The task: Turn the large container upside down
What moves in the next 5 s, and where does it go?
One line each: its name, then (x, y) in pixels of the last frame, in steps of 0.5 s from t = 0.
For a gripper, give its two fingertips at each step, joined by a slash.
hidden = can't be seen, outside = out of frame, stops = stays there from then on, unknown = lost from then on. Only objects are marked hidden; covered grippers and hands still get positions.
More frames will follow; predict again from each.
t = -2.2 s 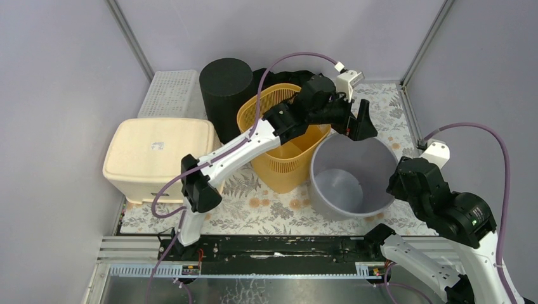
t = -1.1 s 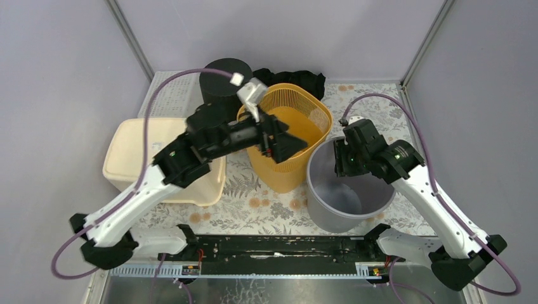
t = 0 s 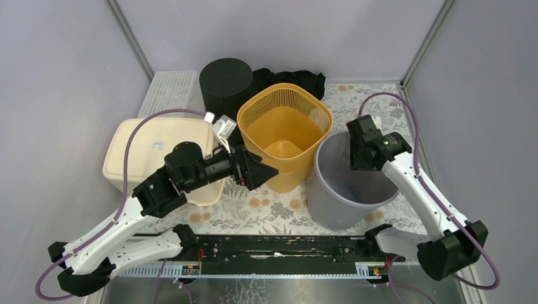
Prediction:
grey bucket: (351, 180) (362, 171) (376, 162) (387, 160) (397, 160) stops
yellow slotted basket: (284, 137) (284, 137) (284, 137) (284, 137) (284, 137) (284, 137) (284, 137) (284, 137) (283, 137) (277, 140) (259, 153)
robot's left gripper: (263, 158)/(278, 169) (266, 159)/(281, 170) (270, 160)/(285, 172) (272, 159)/(287, 172) (274, 153)/(290, 164) (272, 135)/(295, 140) (277, 122)/(302, 121) (259, 124)/(285, 123) (236, 151)/(260, 150) (234, 159)/(257, 158) (232, 159)/(254, 158)
robot's right gripper: (358, 166)/(372, 166) (368, 159)/(388, 161) (384, 157)/(407, 164) (403, 156)/(425, 167) (413, 149)/(435, 164) (379, 113)/(396, 123) (338, 94)/(354, 96) (314, 94)/(329, 93) (303, 107)/(318, 102) (290, 113)/(309, 104) (278, 133)/(296, 122)

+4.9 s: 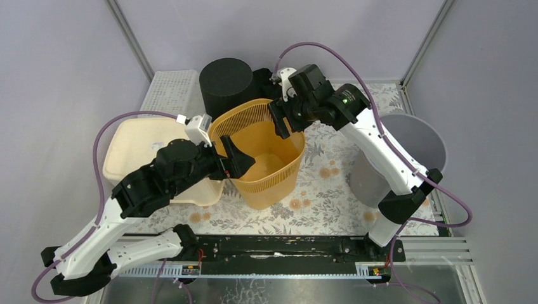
grey bucket: (397, 160) (397, 160) (397, 160) (397, 160) (397, 160) (397, 160) (397, 160) (404, 161) (411, 162) (417, 163) (417, 163)
yellow slotted basket: (259, 153) (262, 155) (262, 155) (262, 155) (262, 155) (261, 155) (253, 159) (273, 150) (295, 141) (312, 134) (317, 131)
robot's left gripper: (231, 159)/(254, 158) (243, 153)/(267, 152) (269, 136)/(292, 130) (285, 119)/(304, 102) (288, 127)/(307, 110) (290, 128)/(297, 123) (287, 132)/(287, 132) (297, 116)/(297, 116) (303, 115)/(303, 115) (298, 128)/(301, 124) (304, 123)/(304, 123)
robot's right gripper: (277, 132)/(295, 121) (282, 138)/(303, 128) (303, 115)/(325, 110) (325, 114)/(347, 113) (324, 125)/(344, 123) (317, 132)/(336, 130) (315, 134)/(333, 131) (316, 131)/(333, 129) (319, 133)/(336, 131) stops

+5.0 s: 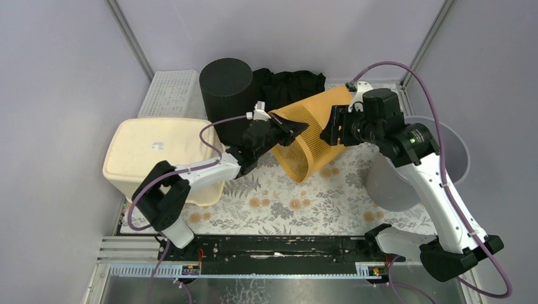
yellow slotted basket: (317, 131) (346, 108) (366, 86) (367, 77) (359, 83) (352, 90) (350, 97) (347, 103) (347, 107) stops
robot's left gripper: (305, 122)/(305, 122) (324, 103)/(324, 103) (331, 87)/(331, 87) (329, 83)/(329, 83) (324, 93)/(324, 93) (319, 108)/(317, 106) (320, 129)/(318, 118) (319, 143)/(321, 131) (317, 157)/(326, 142) (313, 157)/(329, 147) (284, 153)/(303, 151)
robot's right gripper: (321, 135)/(337, 133) (331, 128)/(348, 126) (331, 126)/(348, 124) (331, 125)/(348, 123) (329, 126)/(346, 124) (328, 127)/(345, 125) (325, 132)/(342, 129) (321, 134)/(337, 132) (319, 137)/(335, 135) (319, 137)/(335, 135) (313, 146)/(328, 145)

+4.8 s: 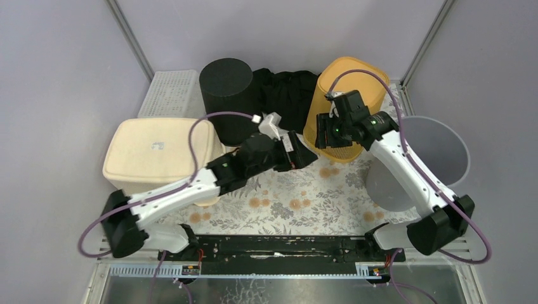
yellow slotted basket: (346, 109) (348, 107) (356, 102) (385, 90) stops
robot's left gripper: (296, 157)/(315, 154) (264, 155)/(282, 154) (250, 161)/(268, 160) (247, 162)/(265, 162) (247, 162)/(265, 162) (246, 167)/(265, 166) (245, 167)/(263, 166) (245, 166)/(264, 165) (243, 166)/(262, 165) (243, 167)/(262, 165) (252, 164)/(272, 163)
robot's right gripper: (316, 145)/(331, 143) (304, 147)/(319, 146) (304, 144)/(317, 145) (324, 119)/(337, 123) (321, 107)/(341, 113) (311, 110)/(332, 112) (310, 116)/(330, 117) (309, 119)/(329, 120) (308, 124)/(328, 125) (307, 127)/(326, 129) (313, 129)/(334, 128)

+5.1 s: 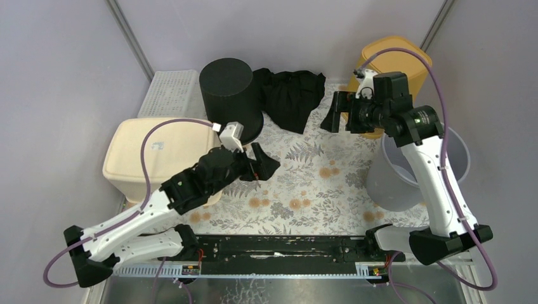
grey bucket: (417, 163) (417, 163) (417, 163) (414, 164) (390, 157) (344, 148) (297, 138) (270, 140) (255, 148) (252, 158) (251, 164)
robot's left gripper: (258, 161)/(278, 162) (262, 147)/(281, 145) (262, 147)/(280, 145) (261, 147)/(278, 145) (257, 148)/(274, 147) (244, 145)/(261, 145) (230, 149)/(247, 149) (216, 137)/(231, 138) stops
robot's right gripper: (322, 126)/(345, 125) (367, 126)/(398, 131) (367, 145)/(389, 147) (370, 156)/(373, 156) (361, 144)/(362, 144) (337, 129)/(338, 129) (305, 119)/(306, 120) (284, 122)/(284, 123) (278, 121)/(278, 122) (279, 131)/(278, 132) (280, 138)/(279, 139)

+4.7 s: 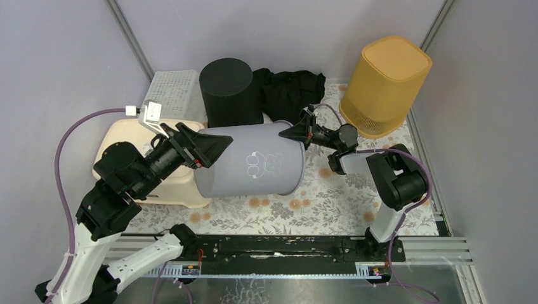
grey bucket: (251, 160) (251, 166) (254, 168) (265, 166) (281, 168) (283, 168) (285, 168) (303, 164) (332, 161) (357, 161) (374, 169)
robot's left gripper: (215, 135)/(232, 136) (219, 139)/(236, 139) (228, 150)/(246, 149) (238, 153)/(255, 151) (242, 153)/(259, 152) (240, 153)/(258, 151) (246, 155)/(266, 153) (271, 149)/(290, 147) (299, 139)/(317, 138) (329, 130)/(346, 130) (359, 134)/(374, 136)
robot's right gripper: (279, 134)/(278, 135) (280, 141)/(279, 142) (283, 143)/(280, 157) (291, 146)/(290, 162) (304, 153)/(314, 167) (323, 147)/(341, 156) (333, 133)/(352, 141) (333, 129)/(351, 136) (334, 129)/(352, 136) (337, 129)/(356, 136) (340, 130)/(359, 136)

